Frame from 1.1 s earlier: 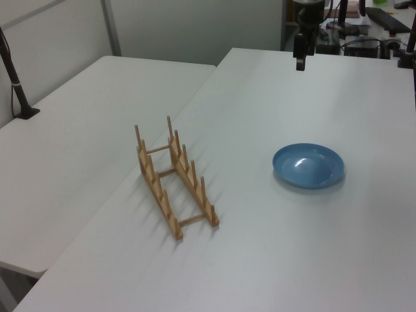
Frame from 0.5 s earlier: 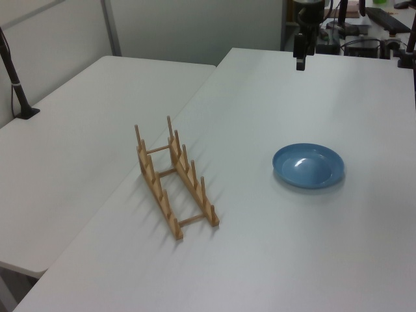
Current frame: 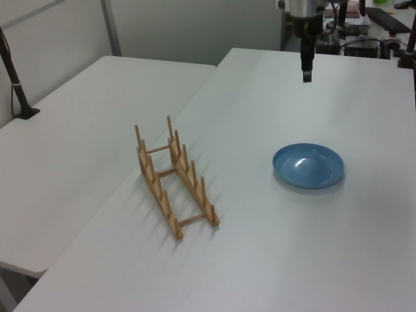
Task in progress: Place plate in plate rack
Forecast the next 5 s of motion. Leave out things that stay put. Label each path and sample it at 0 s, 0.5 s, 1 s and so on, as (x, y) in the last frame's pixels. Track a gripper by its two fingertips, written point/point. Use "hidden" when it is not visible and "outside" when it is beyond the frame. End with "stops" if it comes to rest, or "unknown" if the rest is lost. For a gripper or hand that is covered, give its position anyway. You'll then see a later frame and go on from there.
blue plate: (308, 166) (308, 166) (308, 166) (308, 166) (309, 167) (306, 161) (288, 133) (236, 99) (196, 101) (172, 118) (172, 140)
gripper: (309, 66)/(307, 80) (291, 110)/(298, 124) (290, 128)/(296, 139) (297, 143)/(299, 147) (300, 148)/(302, 152) (298, 144)/(299, 147) (286, 110)/(286, 111) (248, 70)/(248, 71) (212, 65)/(211, 66) (199, 91)/(198, 92) (196, 113)/(195, 115)

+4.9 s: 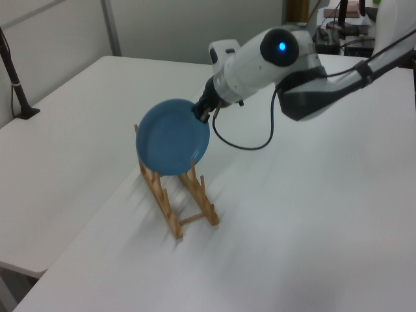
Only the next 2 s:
blue plate: (173, 137) (170, 154) stops
gripper: (196, 108)/(196, 109) (196, 119)/(192, 129) (201, 97)/(187, 124) (216, 73)/(199, 93) (264, 58)/(253, 72)

